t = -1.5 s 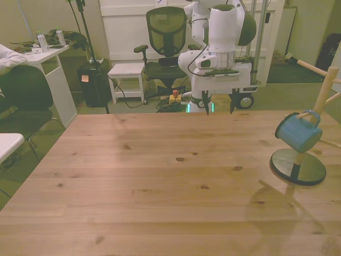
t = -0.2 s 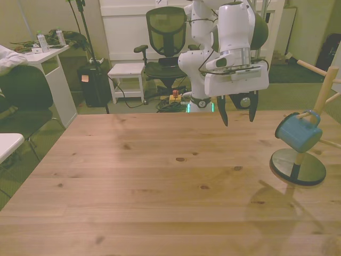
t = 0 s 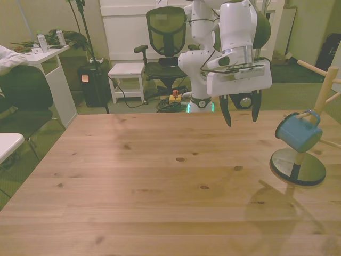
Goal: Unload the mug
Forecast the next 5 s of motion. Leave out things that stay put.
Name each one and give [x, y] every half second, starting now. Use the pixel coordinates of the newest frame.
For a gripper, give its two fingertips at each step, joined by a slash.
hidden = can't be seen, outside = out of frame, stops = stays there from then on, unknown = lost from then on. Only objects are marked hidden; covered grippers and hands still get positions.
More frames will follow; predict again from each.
gripper: [230, 123]/[253, 119] [236, 123]/[259, 118] [236, 124]/[260, 119] [246, 129]/[269, 123] [264, 134]/[283, 125] [270, 140]/[286, 130] [275, 139]/[290, 130] [281, 142]/[294, 132] [284, 141]/[293, 133] [286, 138]/[289, 136] [288, 136]/[288, 136]

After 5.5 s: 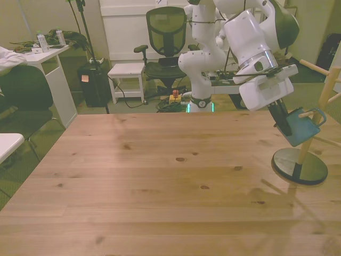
blue enamel mug: [298, 127] [296, 123] [293, 119] [288, 116] [279, 114] [264, 114] [249, 116] [240, 123] [235, 132] [227, 142] [221, 151]
wooden mug tree: [312, 129] [312, 129] [313, 129] [312, 128] [310, 128] [305, 126] [303, 125] stops
gripper: [289, 132]/[289, 132] [288, 126]/[288, 126] [286, 121]/[286, 121] [280, 119]/[280, 119] [267, 117]/[267, 117] [252, 116]/[252, 116] [235, 118]/[235, 118] [225, 126]/[225, 126] [222, 138]/[222, 138] [215, 145]/[215, 145] [209, 155]/[209, 155]

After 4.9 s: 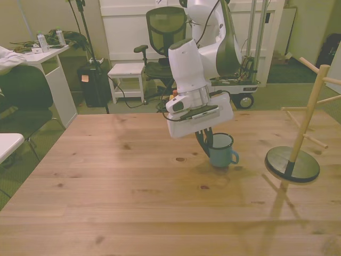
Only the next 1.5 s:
gripper: [210, 154]/[210, 154] [208, 158]/[208, 158] [196, 162]/[220, 155] [204, 150]/[227, 142]

